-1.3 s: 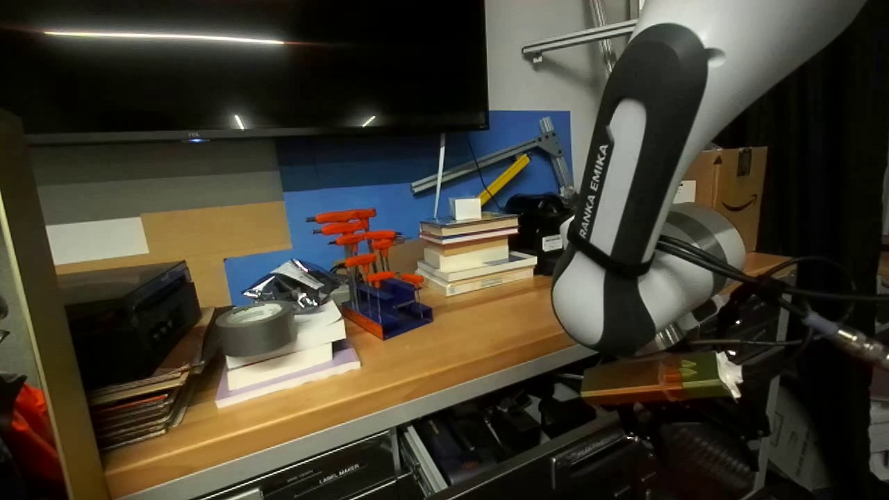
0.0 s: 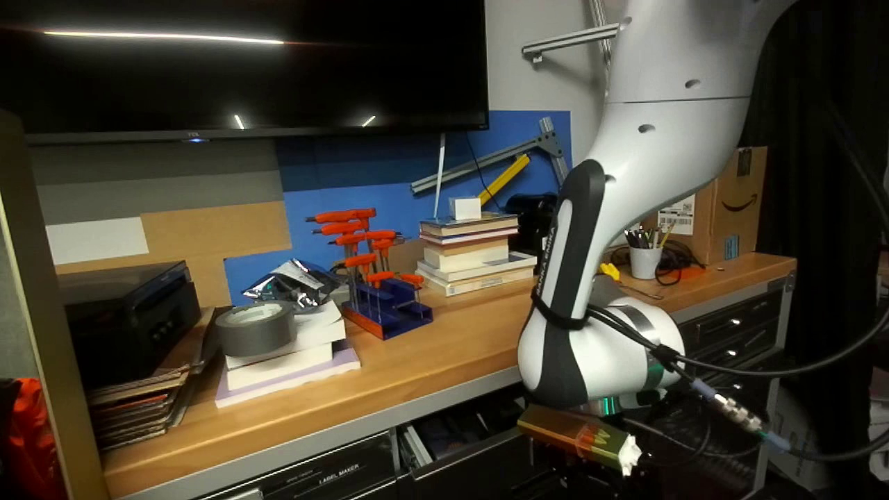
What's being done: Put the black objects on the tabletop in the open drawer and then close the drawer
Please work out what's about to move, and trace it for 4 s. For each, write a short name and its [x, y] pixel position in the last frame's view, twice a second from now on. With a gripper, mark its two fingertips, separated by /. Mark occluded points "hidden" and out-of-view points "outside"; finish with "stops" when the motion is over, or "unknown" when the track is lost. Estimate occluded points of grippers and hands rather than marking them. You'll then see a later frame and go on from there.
black metal drawer: [506, 439] [493, 428] stops
gripper: outside outside/[522, 473] outside/[507, 466] [625, 487]/[572, 459] [688, 439]/[621, 435] [696, 377]/[633, 389] [707, 298]/[657, 317] [724, 239]/[701, 249] [769, 227]/[757, 234]

